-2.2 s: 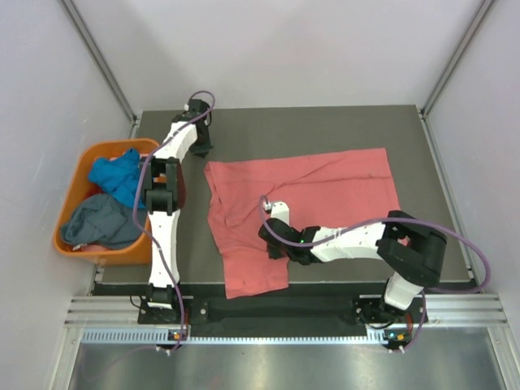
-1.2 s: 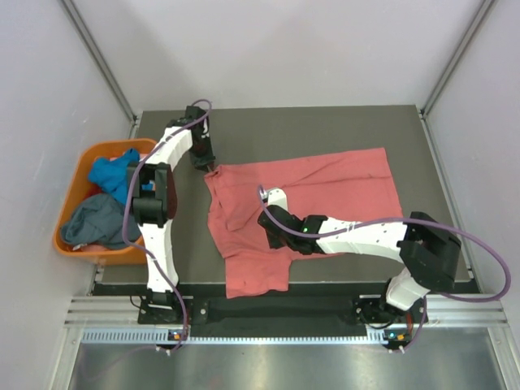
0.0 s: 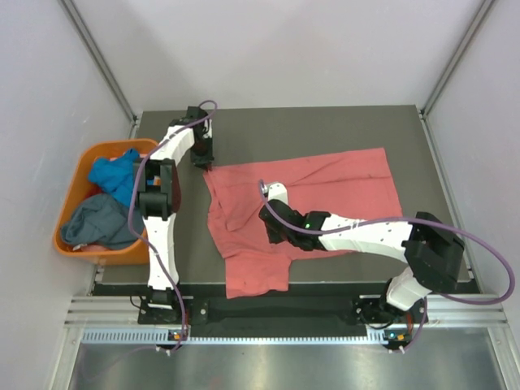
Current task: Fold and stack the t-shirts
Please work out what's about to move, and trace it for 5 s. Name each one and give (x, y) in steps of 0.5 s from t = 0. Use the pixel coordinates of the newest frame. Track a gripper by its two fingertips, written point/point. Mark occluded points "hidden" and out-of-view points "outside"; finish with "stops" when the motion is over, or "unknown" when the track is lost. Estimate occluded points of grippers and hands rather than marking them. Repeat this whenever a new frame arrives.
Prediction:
coral pink t-shirt: (292, 213) (290, 209) (288, 202) (288, 202) (288, 202) (288, 202) (288, 202) (288, 202) (290, 200) stops
robot's left gripper: (209, 170)/(210, 170) (212, 156)/(212, 156) (212, 144)/(217, 143) (223, 193)/(230, 193) (206, 259)/(217, 258) (204, 274)/(214, 272) (209, 276)/(217, 273) (214, 274)/(214, 274) (225, 251)/(225, 251) (223, 250)/(223, 250) (223, 228)/(223, 228)
robot's right gripper: (268, 230)/(272, 229) (270, 219)/(274, 218) (280, 207)/(284, 206) (330, 204)/(336, 207) (358, 206)/(364, 212) (361, 210)/(367, 215) (362, 212)/(368, 218) (367, 215)/(373, 222) (381, 239)/(388, 251) (384, 246)/(388, 252) (387, 242)/(387, 242)

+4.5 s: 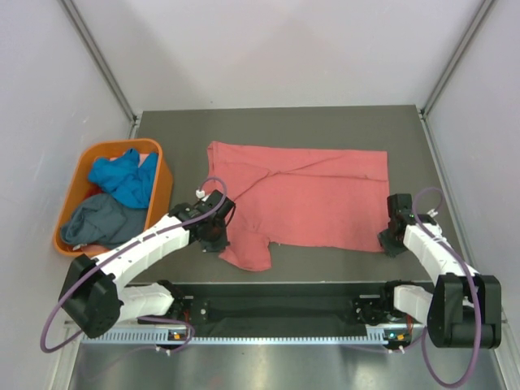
coral pink t-shirt: (290, 200) (292, 197) (294, 188) (296, 180) (297, 178) stops
robot's left gripper: (223, 250)/(223, 250) (223, 226)/(223, 226) (218, 181)/(218, 181) (221, 157)/(221, 157) (218, 153)/(218, 153) (222, 154)/(222, 154) (223, 154)/(223, 154) (226, 150)/(226, 150) (231, 148)/(231, 148) (232, 149)/(232, 149) (238, 143)/(238, 143)
robot's right gripper: (385, 246)/(387, 251) (387, 242)/(387, 242) (382, 213)/(382, 213) (384, 194)/(384, 194) (386, 188)/(386, 188) (386, 187)/(386, 187) (386, 183)/(386, 183) (389, 183)/(389, 183) (389, 182)/(391, 183) (391, 173)/(396, 177) (380, 184)/(384, 187)

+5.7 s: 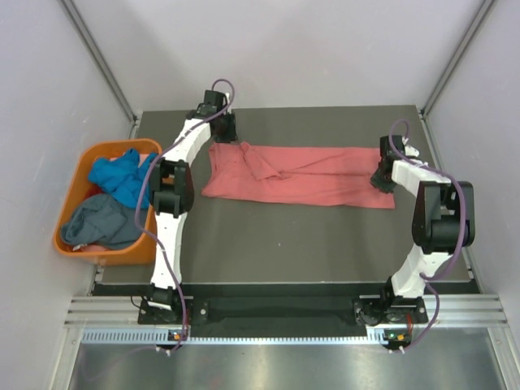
coral pink t-shirt: (298, 175) (298, 175) (298, 175) (300, 175) (303, 176) (306, 177) (306, 177) (306, 177) (307, 179) (306, 186) (306, 188)
robot's left gripper: (231, 141)/(237, 141) (213, 171)/(221, 169) (207, 191)/(217, 190) (201, 193)/(209, 192) (199, 186)/(209, 184) (210, 202)/(219, 200) (209, 200)/(218, 196) (213, 200)/(216, 198) (212, 200)/(212, 200) (207, 208)/(208, 208) (210, 169)/(216, 167)
robot's right gripper: (377, 187)/(381, 190) (382, 192)/(389, 197) (387, 201)/(393, 206) (392, 204)/(392, 204) (396, 204)/(396, 204) (402, 207)/(402, 207) (402, 207)/(402, 207) (402, 207)/(402, 207) (404, 208)/(404, 208) (406, 222)/(406, 222) (405, 207)/(412, 213)

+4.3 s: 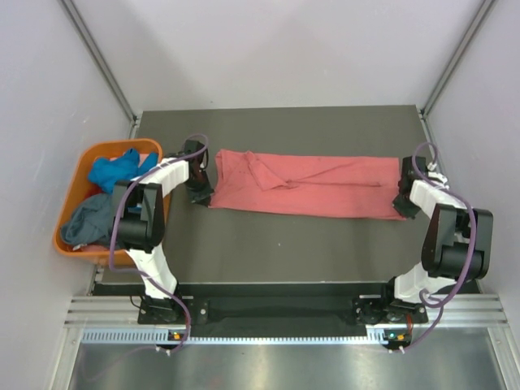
robot's left gripper: (208, 205)/(208, 205) (203, 196)/(209, 193) (231, 146)/(236, 143) (243, 150)/(248, 147) (245, 154)/(249, 151) (248, 153)/(248, 153) (248, 152)/(248, 152) (246, 154)/(246, 154) (238, 157)/(241, 155) (239, 159)/(243, 158) (240, 163)/(244, 162)
robot's right gripper: (405, 215)/(405, 215) (408, 216)/(415, 221) (353, 195)/(361, 201) (275, 192)/(282, 198) (266, 185)/(271, 192) (264, 186)/(269, 192) (268, 190)/(270, 193) (273, 190)/(273, 190) (276, 191)/(276, 191) stops

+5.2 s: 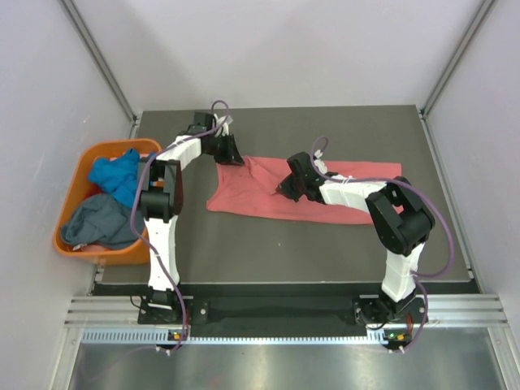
robot's left gripper: (242, 163)/(244, 163) (240, 159)/(240, 159) (232, 168)/(232, 168) (227, 181)/(227, 181) (223, 176)/(223, 176) (223, 174)/(224, 173) (249, 170)/(249, 170) (245, 173)/(245, 173) (237, 163)/(238, 163) (228, 195)/(230, 195) (222, 164)/(227, 163)
robot's right gripper: (278, 189)/(278, 189) (280, 185)/(280, 185) (280, 185)/(280, 185) (281, 193)/(281, 193) (282, 195)/(282, 195) (287, 196)/(291, 198) (274, 182)/(276, 183) (284, 179)/(285, 180) (285, 173)/(287, 174) (284, 190)/(286, 190) (285, 183)/(288, 183)

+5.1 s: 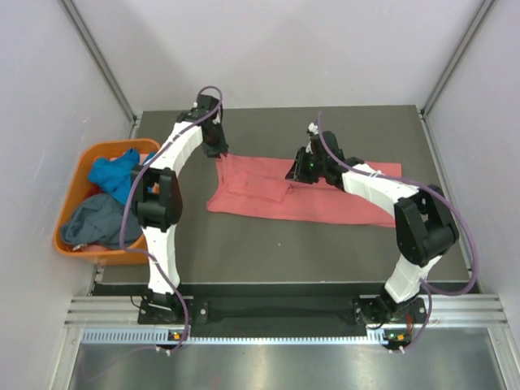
coral pink t-shirt: (306, 190) (306, 190) (308, 183) (309, 178) stops
robot's left gripper: (221, 157)/(225, 156) (225, 165)/(225, 165) (234, 141)/(234, 141) (243, 117)/(247, 115) (249, 143)/(253, 141) (217, 170)/(222, 165) (221, 172)/(222, 171) (214, 148)/(214, 148) (215, 142)/(215, 142) (216, 160)/(222, 156) (217, 165)/(223, 160)
robot's right gripper: (286, 178)/(289, 178) (288, 179)/(291, 180) (295, 174)/(298, 175) (313, 170)/(316, 171) (338, 184)/(342, 185) (339, 191)/(344, 192) (338, 190)/(343, 191) (341, 193)/(346, 194) (346, 204)/(351, 205) (359, 231)/(366, 235) (378, 234)/(384, 240)

